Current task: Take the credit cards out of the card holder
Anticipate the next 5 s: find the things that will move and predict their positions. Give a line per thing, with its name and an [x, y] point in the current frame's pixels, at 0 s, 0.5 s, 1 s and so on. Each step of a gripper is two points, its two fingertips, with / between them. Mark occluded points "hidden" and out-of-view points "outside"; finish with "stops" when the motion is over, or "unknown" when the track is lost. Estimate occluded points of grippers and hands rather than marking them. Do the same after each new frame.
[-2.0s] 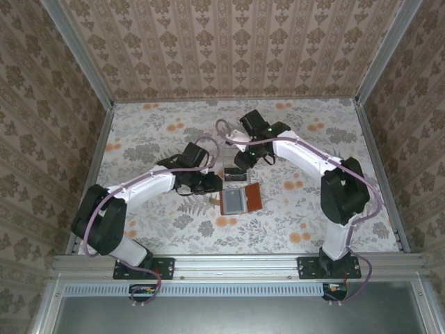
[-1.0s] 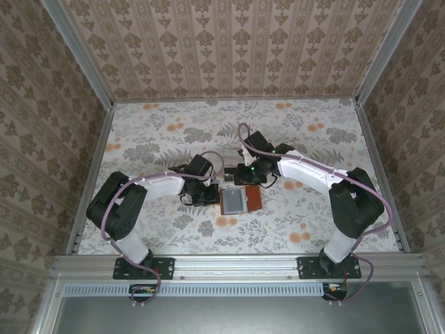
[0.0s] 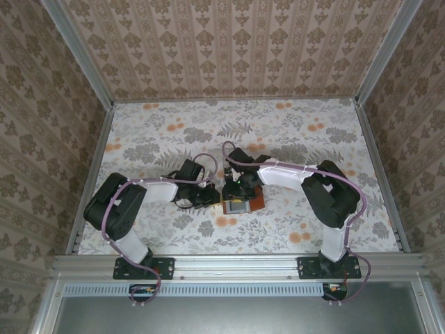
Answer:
robot's left gripper: [219, 202]/[220, 202] [219, 202]/[220, 202] [219, 202]/[220, 201] [218, 201]/[219, 201] [224, 195]/[225, 195] [229, 198]/[230, 198] [229, 198]/[229, 198] [228, 198]/[228, 198] [225, 199]/[226, 199] [231, 196]/[232, 196] [228, 200]/[229, 200]
robot's right gripper: [226, 199]/[233, 200] [237, 198]/[249, 197] [249, 198]/[261, 195] [256, 202]/[268, 199] [254, 196]/[265, 193] [242, 192]/[248, 193] [236, 197]/[242, 198] stops

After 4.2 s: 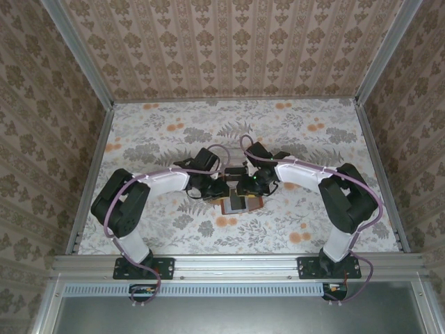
black credit card: [238, 199] [237, 199] [237, 198] [236, 198] [237, 198] [242, 198] [245, 199] [245, 198] [247, 189] [240, 171] [239, 168]
robot's left gripper: [228, 196]/[228, 196] [229, 199]/[230, 199] [227, 200]/[228, 200] [226, 200]/[227, 200] [226, 200]/[227, 200] [225, 200]/[227, 200] [225, 199]/[228, 199] [221, 196]/[225, 195] [211, 193]/[214, 192] [200, 191]/[203, 190] [196, 190]/[199, 188]
robot's right gripper: [240, 194]/[246, 195] [240, 196]/[247, 196] [240, 196]/[243, 197] [238, 195]/[241, 196] [238, 196]/[239, 197] [247, 194]/[248, 194] [247, 195]/[250, 195] [247, 196]/[248, 196] [250, 185]/[251, 185] [244, 170]/[244, 169] [243, 165]/[243, 164]

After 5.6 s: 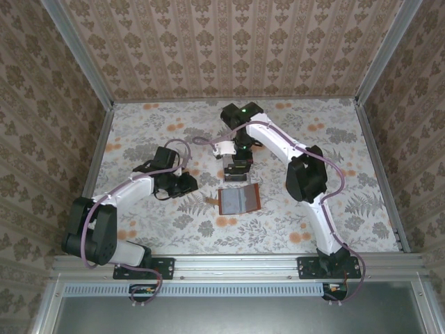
robot's left gripper: [193, 190]/[197, 188] [193, 190]/[196, 189] [196, 192]/[199, 190] [212, 191]/[215, 190] [218, 200]/[221, 199] stops
robot's right gripper: [239, 166]/[239, 165] [237, 169]/[237, 167] [236, 169]/[236, 166] [237, 173]/[239, 169] [240, 177]/[244, 175] [234, 184]/[237, 183] [225, 194]/[228, 194] [223, 199]/[227, 199] [224, 198]/[231, 199] [229, 199]/[239, 198] [236, 199]/[246, 197]

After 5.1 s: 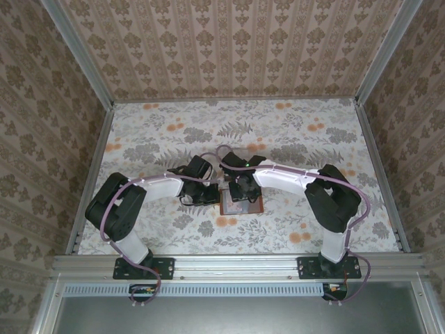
robot's left gripper: [218, 202]/[219, 202] [218, 202]/[219, 202] [217, 203]/[218, 203] [217, 202]/[219, 202] [218, 201]/[219, 201] [218, 200]/[219, 200] [228, 196]/[229, 196] [231, 200]/[232, 200] [231, 201]/[232, 200] [228, 201]/[229, 200] [226, 201]/[227, 200]
robot's right gripper: [238, 198]/[246, 196] [243, 197]/[247, 196] [251, 197]/[252, 197] [257, 199]/[258, 199] [257, 199]/[262, 198] [260, 199]/[267, 198] [247, 195]/[252, 195] [239, 196]/[243, 197] [240, 197]/[244, 198] [241, 197]/[245, 198] [242, 197]/[248, 198]

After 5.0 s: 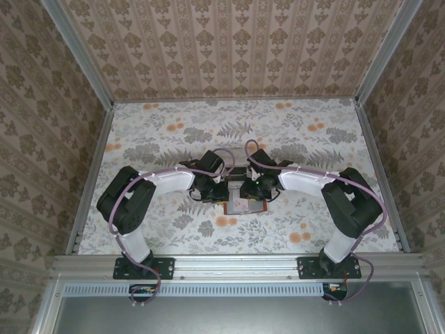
pale pink credit card: [241, 200] [241, 200] [241, 200] [241, 200] [240, 200] [239, 200] [244, 199] [250, 198] [249, 198] [248, 190] [247, 175]
robot's right gripper: [243, 196]/[248, 197] [244, 196]/[249, 197] [245, 194]/[250, 195] [245, 194]/[249, 195] [244, 197]/[248, 198] [242, 196]/[243, 197] [252, 196]/[253, 196] [257, 194]/[258, 194] [250, 193]/[253, 194] [251, 194]/[253, 194] [252, 180]/[253, 180]

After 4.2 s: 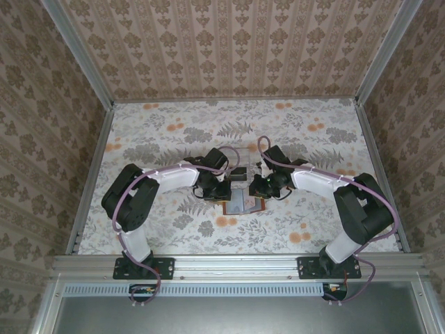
pale pink credit card: [249, 198] [248, 184] [246, 169] [243, 161] [237, 160] stops
robot's left gripper: [227, 200]/[228, 200] [224, 200]/[225, 200] [218, 199]/[221, 199] [210, 194]/[215, 194] [200, 195]/[205, 194] stops
robot's right gripper: [250, 194]/[253, 195] [253, 192]/[253, 192] [250, 170]/[251, 170] [244, 158]/[245, 157] [238, 157]/[238, 157] [237, 161]/[237, 161] [236, 160]/[236, 160] [237, 156]/[237, 156] [236, 162]/[237, 161] [236, 157]/[236, 153] [235, 156]/[236, 151]

